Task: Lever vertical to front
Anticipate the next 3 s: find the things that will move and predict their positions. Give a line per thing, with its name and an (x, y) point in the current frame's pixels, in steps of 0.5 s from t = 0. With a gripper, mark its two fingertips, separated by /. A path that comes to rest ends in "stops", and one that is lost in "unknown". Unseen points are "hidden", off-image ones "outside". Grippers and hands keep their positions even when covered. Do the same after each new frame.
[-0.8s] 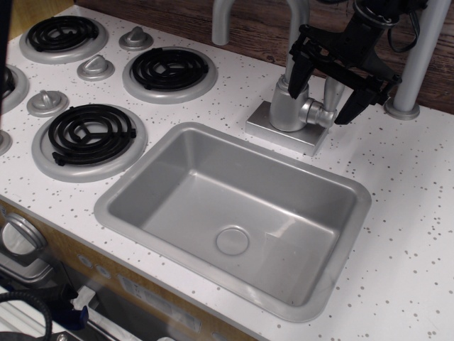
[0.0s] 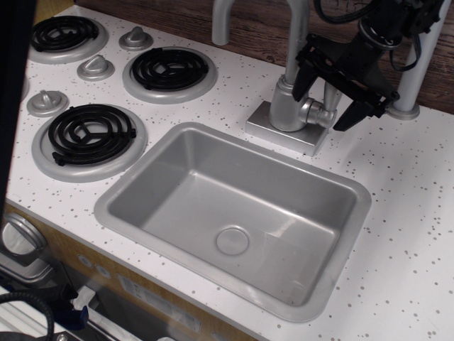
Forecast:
silver faucet lever: (331, 97) (331, 97) (331, 97) (330, 100) (325, 112) (321, 124) (319, 131)
black robot gripper: (296, 100)/(336, 129) (305, 84)/(343, 115) (310, 74)/(345, 104) (317, 85)/(339, 102) (310, 107)/(332, 121) (302, 128)/(326, 140) (298, 141)/(322, 151)

